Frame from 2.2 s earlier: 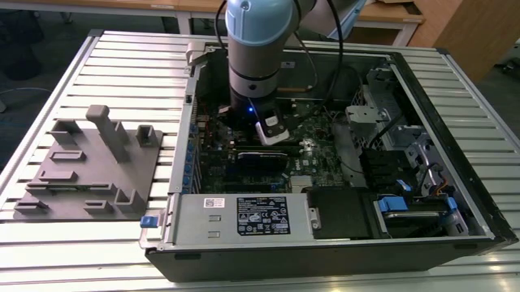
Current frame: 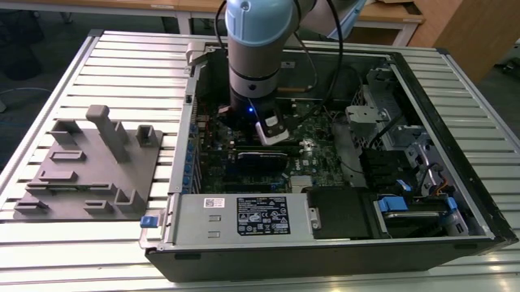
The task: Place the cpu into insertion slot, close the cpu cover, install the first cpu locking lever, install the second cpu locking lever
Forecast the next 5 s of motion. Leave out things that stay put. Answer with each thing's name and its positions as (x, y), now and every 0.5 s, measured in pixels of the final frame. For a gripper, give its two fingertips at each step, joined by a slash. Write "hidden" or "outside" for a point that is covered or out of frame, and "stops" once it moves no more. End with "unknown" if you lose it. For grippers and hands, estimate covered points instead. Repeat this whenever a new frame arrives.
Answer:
gripper: (251, 142)/(251, 142) (251, 140)/(251, 140) (251, 137)/(251, 137) (252, 136)/(251, 136) (252, 136)/(252, 136) (258, 136)/(257, 136) (260, 133)/(260, 133) (261, 129)/(261, 129) (265, 127)/(265, 127) (270, 128)/(270, 128) (272, 127)/(272, 127)

